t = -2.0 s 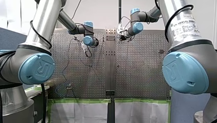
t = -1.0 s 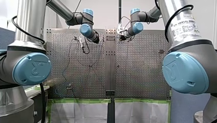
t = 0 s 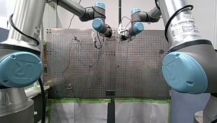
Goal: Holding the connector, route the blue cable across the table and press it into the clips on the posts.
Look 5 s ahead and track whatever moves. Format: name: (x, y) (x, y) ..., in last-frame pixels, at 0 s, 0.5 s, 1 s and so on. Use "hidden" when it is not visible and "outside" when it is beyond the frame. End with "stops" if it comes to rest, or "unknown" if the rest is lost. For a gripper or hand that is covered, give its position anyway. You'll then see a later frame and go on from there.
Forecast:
blue cable: (82, 62) (83, 62) (83, 62) (83, 62) (83, 62) (83, 62) (84, 62) (85, 62) (86, 63) stops
robot's left gripper: (110, 34) (111, 37) (112, 37) (111, 41) (112, 41) (110, 44) (112, 50) (114, 62) (114, 66) stops
robot's right gripper: (121, 39) (121, 39) (121, 39) (121, 39) (121, 39) (122, 42) (125, 50) (126, 56) (127, 65) (130, 66) (132, 67)

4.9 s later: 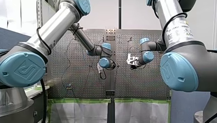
robot's left gripper: (114, 65) (113, 67) (112, 65) (112, 68) (115, 66) (120, 62) (126, 67) (126, 70) (128, 64) (127, 64) (126, 68)

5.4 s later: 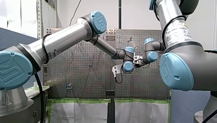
blue cable: (89, 62) (90, 62) (91, 61) (92, 59) (94, 58) (94, 58) stops
robot's left gripper: (126, 68) (125, 63) (123, 53) (123, 46) (124, 40) (124, 38) (126, 39) (125, 39) stops
robot's right gripper: (135, 66) (135, 64) (136, 54) (139, 43) (139, 39) stops

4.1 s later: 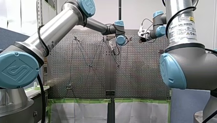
robot's left gripper: (123, 39) (124, 41) (124, 40) (124, 38) (119, 33) (114, 28) (109, 23) (108, 27) (107, 31) (109, 45) (108, 59)

